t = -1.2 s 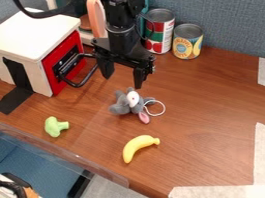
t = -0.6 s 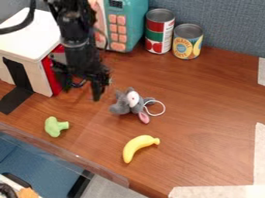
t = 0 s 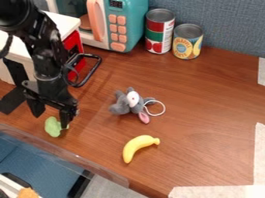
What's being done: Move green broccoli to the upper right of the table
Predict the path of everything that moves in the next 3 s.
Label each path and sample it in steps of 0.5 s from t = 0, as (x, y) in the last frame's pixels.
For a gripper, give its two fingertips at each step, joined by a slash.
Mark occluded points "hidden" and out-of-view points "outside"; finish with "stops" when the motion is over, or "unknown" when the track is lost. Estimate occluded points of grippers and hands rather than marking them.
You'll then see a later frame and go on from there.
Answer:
green toy broccoli: (55, 126) (62, 122) (96, 100) (130, 77) (153, 76) (174, 80) (186, 83)
black robot gripper: (36, 117)/(64, 128) (45, 123)/(71, 134) (80, 102)/(105, 111) (115, 80)/(140, 88) (138, 80)/(163, 87) (159, 84)/(183, 91) (171, 87)/(195, 93)

